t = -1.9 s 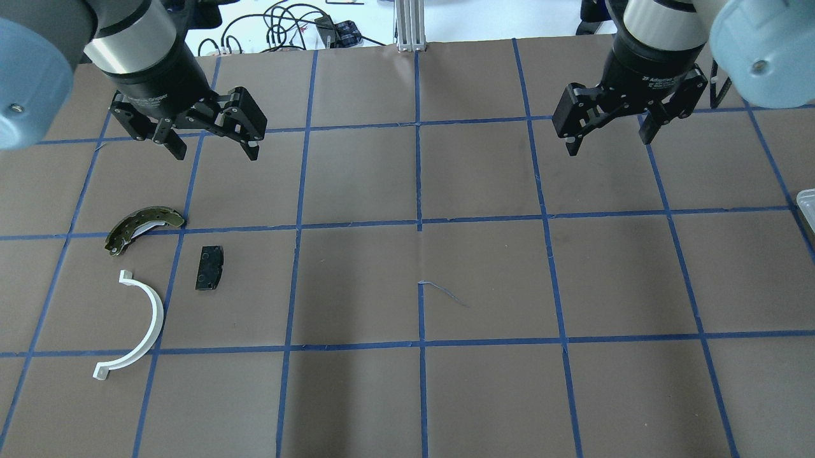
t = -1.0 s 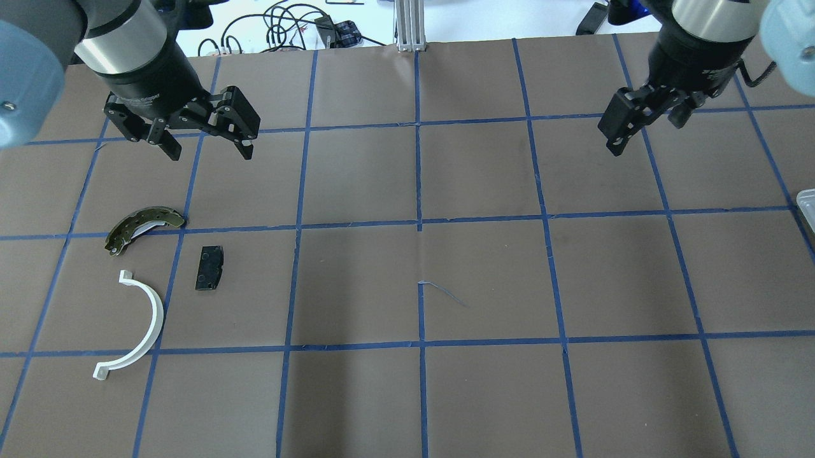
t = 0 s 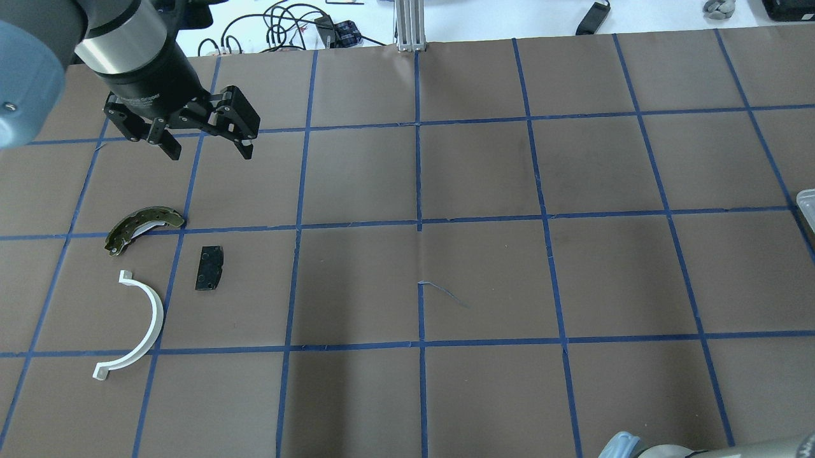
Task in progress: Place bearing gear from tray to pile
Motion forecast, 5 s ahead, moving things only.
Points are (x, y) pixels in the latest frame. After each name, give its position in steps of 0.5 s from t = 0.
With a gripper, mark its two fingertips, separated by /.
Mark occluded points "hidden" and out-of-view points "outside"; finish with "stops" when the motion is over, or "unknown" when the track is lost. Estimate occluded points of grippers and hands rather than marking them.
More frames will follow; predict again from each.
robot's right gripper: outside outside outside outside outside outside outside outside outside outside (801, 167)/(808, 159)

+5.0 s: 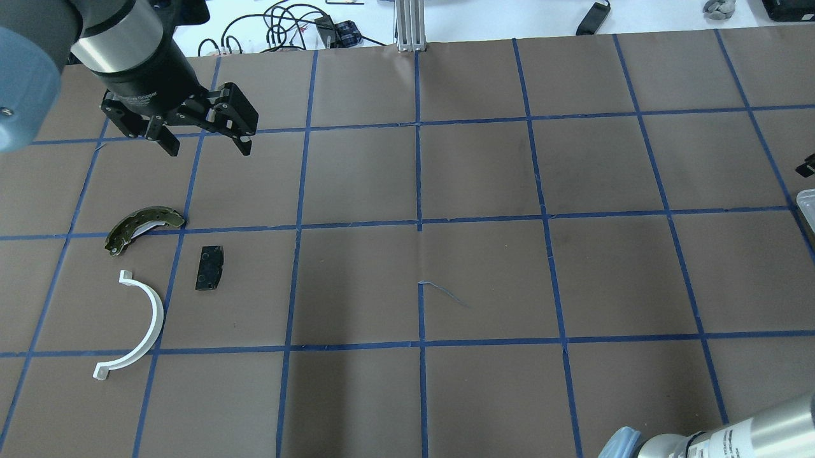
small black bearing gear: hidden hidden (485, 173) (430, 205) (391, 245) (378, 253) stops
robot's left gripper: (181, 151)/(247, 150) (181, 151)/(247, 150) (181, 150)/(247, 149) (182, 150)/(247, 149) (182, 151)/(248, 151) (184, 153)/(249, 152) (214, 182)/(273, 179) (291, 224)/(339, 223) (343, 246)/(388, 244) (354, 246)/(396, 244) (360, 248)/(393, 247)
robot's right gripper: (807, 170)/(814, 162) (702, 128)/(713, 122) (547, 145)/(560, 142) (425, 203)/(438, 202) (381, 238)/(395, 239) (372, 235)/(413, 234) (429, 190)/(475, 190) (544, 157)/(592, 161) (705, 166)/(758, 166) outside outside

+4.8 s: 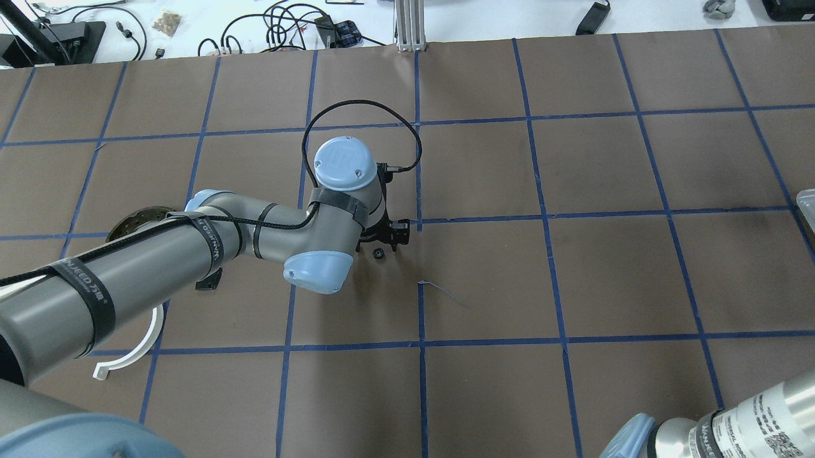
small black bearing gear: (378, 253) (378, 253) (378, 253) (373, 247) (346, 222) (270, 209) (223, 230) (182, 250) (181, 256) stops
small black bearing gear: hidden hidden hidden hidden hidden hidden hidden hidden (684, 172) (525, 201) (439, 232)
robot's left gripper: (360, 247)/(393, 246) (362, 250)/(393, 249) (367, 256)/(388, 256) (370, 250)/(384, 250) (342, 223)/(357, 223) (262, 212)/(277, 213) (193, 227)/(207, 228) (179, 254)/(194, 254) (175, 259)/(191, 258) (155, 242)/(199, 242) (174, 204)/(221, 206)
robot's right gripper: outside outside outside outside outside outside outside outside (676, 169)/(689, 169) (508, 201)/(521, 203) (408, 239)/(419, 243)

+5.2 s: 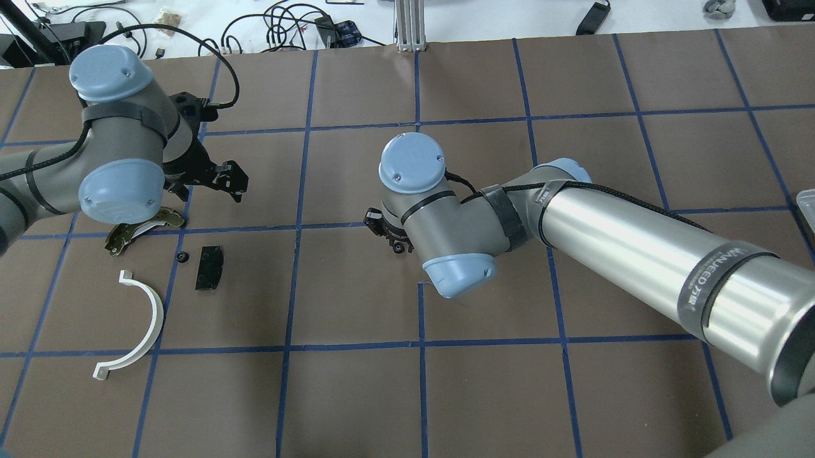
small black bearing gear: (397, 247) (397, 247) (397, 247) (397, 247) (397, 247) (397, 247) (395, 245) (385, 235) (375, 225) (351, 215) (262, 208)
robot's left gripper: (189, 197)/(238, 198) (209, 175)/(263, 173) (204, 162)/(266, 160) (236, 176)/(296, 173) (335, 202)/(386, 198) (371, 235)/(417, 230) (375, 247)/(419, 244) (382, 251)/(413, 248) (393, 244)/(404, 243) (348, 214)/(360, 214) (256, 210)/(268, 211)
robot's right gripper: (397, 241)/(411, 246) (420, 201)/(461, 212) (499, 152)/(554, 156) (514, 127)/(578, 119) (544, 135)/(609, 123) (557, 161)/(623, 150) (558, 164)/(626, 154) (560, 164)/(628, 155) (570, 164)/(640, 153) stops

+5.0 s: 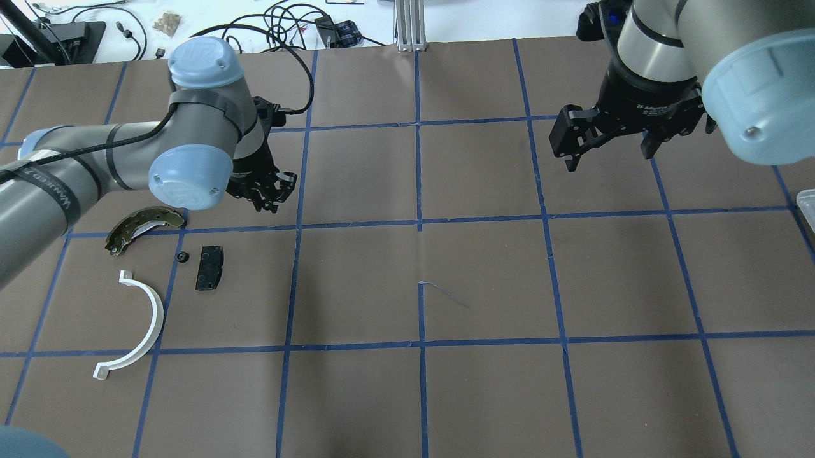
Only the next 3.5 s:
small black bearing gear: (266, 206) (206, 235) (188, 265) (185, 283) stops
robot's left gripper: (262, 208)/(274, 209) (201, 235)/(212, 237) (184, 268)/(195, 269) (181, 287)/(192, 286) (163, 279)/(198, 280) (144, 247)/(191, 248) (152, 187)/(207, 188) (208, 162)/(272, 159)
robot's right gripper: (571, 165)/(642, 154) (572, 165)/(643, 154) (572, 177)/(643, 166) (571, 189)/(641, 179) stops

